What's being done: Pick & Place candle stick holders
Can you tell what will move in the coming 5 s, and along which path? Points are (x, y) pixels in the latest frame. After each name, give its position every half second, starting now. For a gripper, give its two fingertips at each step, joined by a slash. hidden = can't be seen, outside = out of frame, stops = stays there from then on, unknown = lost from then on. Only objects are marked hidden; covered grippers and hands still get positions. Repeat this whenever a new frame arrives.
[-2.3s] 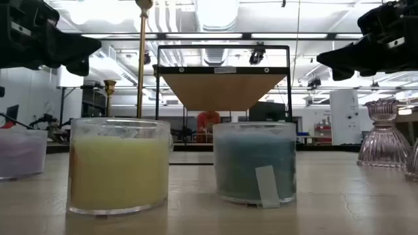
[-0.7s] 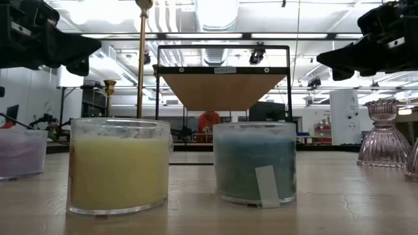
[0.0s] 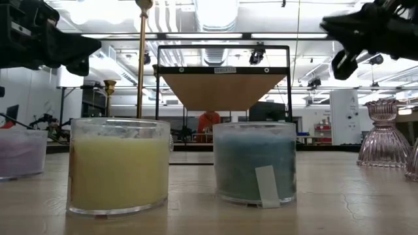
pink ribbed glass candle holder: (384, 133) (384, 133) (384, 133) (384, 133) (384, 133) (385, 134) (386, 131) (372, 109) (314, 67) (269, 65) hidden
robot's right gripper: (323, 20)/(321, 23) (324, 28)/(322, 31) (362, 62)/(362, 63) (382, 85)/(379, 88) (395, 98)/(388, 100) (392, 107)/(388, 108) (387, 113)/(386, 113) (370, 85)/(369, 85) (316, 47)/(316, 48) (265, 48)/(265, 48) (237, 65)/(237, 65)

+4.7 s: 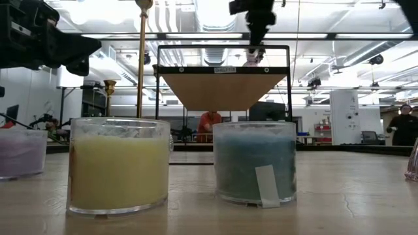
robot's right gripper: (250, 54)/(250, 54) (240, 75)/(240, 75) (238, 77)/(238, 77) (235, 76)/(235, 76) (235, 76)/(235, 76) (235, 76)/(235, 76) (236, 77)/(236, 76) (236, 79)/(236, 79) (233, 75)/(234, 73) (242, 56)/(242, 57) (247, 10)/(244, 16)

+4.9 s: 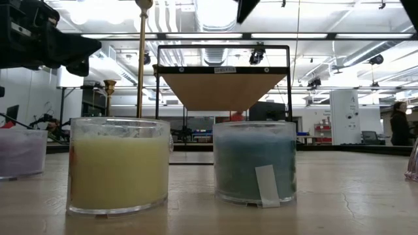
pink ribbed glass candle holder: (415, 159) (415, 159) (415, 159) (415, 159) (413, 144) (409, 120) (405, 95) (371, 77) (317, 63) (271, 57) (244, 60)
robot's right gripper: (242, 17)/(240, 22) (295, 3)/(288, 13) (394, 17)/(379, 28) outside outside outside outside (367, 35)/(365, 35) (318, 32)/(318, 32) (273, 41)/(273, 41) (243, 48)/(243, 48)

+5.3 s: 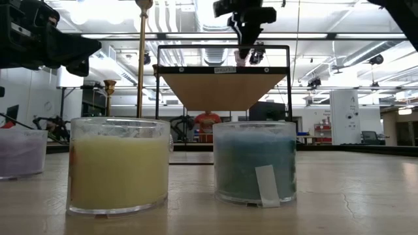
robot's right gripper: (242, 58)/(242, 58) (240, 63)/(240, 63) (241, 64)/(240, 64) (241, 65)/(240, 65) (242, 65)/(240, 65) (240, 57)/(239, 56) (225, 27)/(224, 28) outside outside outside outside

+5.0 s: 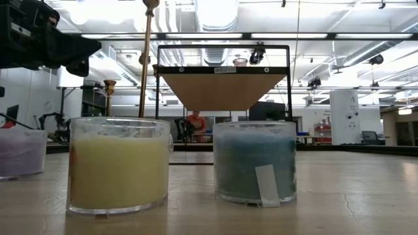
tall gold candlestick holder: (144, 86) (135, 76) (116, 50) (126, 36) (147, 32) (183, 43) (200, 48) (211, 51) (220, 53) stops
robot's right gripper: outside outside outside outside outside outside (210, 12)/(210, 12) (220, 13)/(220, 13) (221, 15)/(221, 15) (223, 18)/(223, 18) (223, 20)/(223, 20)

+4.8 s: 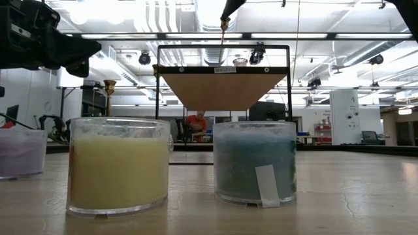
robot's left gripper: (100, 53)/(97, 52) (100, 53)/(97, 52) (100, 53)/(97, 52) (100, 53)/(97, 52) (100, 53)/(97, 52) (100, 53)/(97, 52) (100, 53)/(97, 52) (100, 53)/(97, 52) (100, 54)/(97, 53) (99, 55)/(97, 53) (101, 44)/(99, 42)
robot's right gripper: (223, 19)/(223, 19) (222, 19)/(222, 19) (220, 18)/(221, 17) (218, 15)/(219, 14) outside outside (239, 1)/(239, 1) (270, 47)/(270, 47) (293, 13)/(293, 13) outside (288, 6)/(288, 6)

